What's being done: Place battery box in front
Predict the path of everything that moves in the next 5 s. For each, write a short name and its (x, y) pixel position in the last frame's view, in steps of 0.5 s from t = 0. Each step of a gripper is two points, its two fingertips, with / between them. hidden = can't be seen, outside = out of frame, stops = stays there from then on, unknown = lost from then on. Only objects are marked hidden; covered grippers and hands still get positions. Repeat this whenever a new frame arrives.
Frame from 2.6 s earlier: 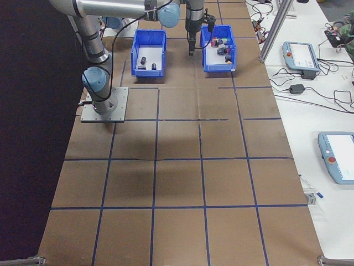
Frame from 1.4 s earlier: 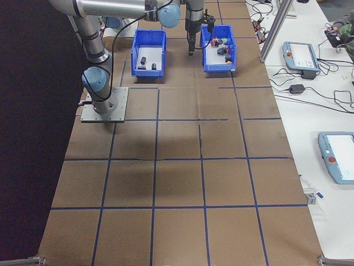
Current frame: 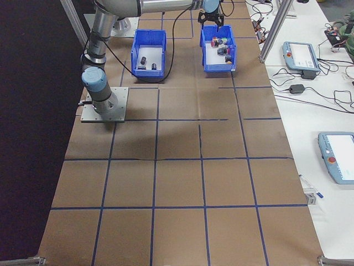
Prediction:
blue bin with black batteries: (149, 53) (149, 53) (149, 53) (149, 53) (149, 53) (149, 53) (147, 53) (146, 53) (165, 44) (186, 35) (203, 38)
blue bin with colored push buttons: (218, 49) (218, 49) (219, 49) (219, 47) (220, 46) (222, 45) (227, 57) (232, 69) (220, 82) (206, 94) (203, 95)
robot's left gripper: (154, 8)/(166, 11) (139, 24)/(152, 27) (132, 37)/(144, 38) (128, 41)/(141, 43) (127, 44)/(139, 45) (128, 45)/(137, 47) (134, 49)/(134, 49) (136, 46)/(136, 46) (153, 35)/(153, 35) (174, 29)/(174, 29) (197, 35)/(197, 35)
robot's right gripper: (204, 30)/(217, 33) (203, 30)/(217, 30) (200, 36)/(213, 36) (203, 44)/(208, 44) (206, 41)/(207, 41) (208, 37)/(209, 37) (216, 48)/(216, 48) (218, 65)/(218, 65) (207, 79)/(208, 79) (187, 85)/(188, 85) (183, 86)/(184, 86)

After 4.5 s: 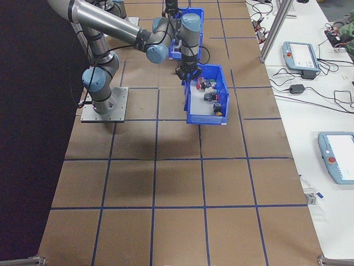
blue bin with black batteries: (186, 35) (203, 38) (214, 42) (221, 48) (223, 50) stops
blue bin with colored push buttons: (206, 94) (203, 95) (201, 95) (200, 95) (196, 95) (190, 94) (184, 84) (178, 73) (174, 62) (170, 57) (169, 58)
robot's left gripper: (174, 29)/(174, 29) (197, 35)/(197, 35) (206, 42)/(206, 42) (207, 46)/(208, 46) (205, 46)/(211, 46) (202, 44)/(215, 43) (200, 36)/(214, 36) (189, 14)/(201, 17) outside/(186, 2) outside outside
robot's right gripper: (187, 85)/(188, 85) (183, 86)/(184, 86) (183, 85)/(184, 85) (182, 85)/(183, 85) (180, 86)/(181, 86) (173, 84)/(174, 84) (167, 77)/(168, 77) (162, 62)/(163, 62) (159, 52)/(160, 52) (152, 49)/(161, 49) (149, 49)/(162, 48)

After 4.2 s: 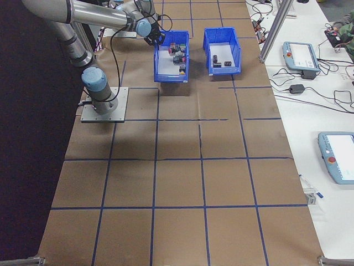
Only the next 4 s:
robot's right gripper: (158, 50)/(159, 50) (149, 50)/(162, 49) (149, 47)/(162, 46) (150, 42)/(164, 43) (162, 43)/(175, 47) (176, 44)/(182, 53) (188, 41)/(187, 52) (193, 44)/(191, 55) (195, 43)/(193, 54)

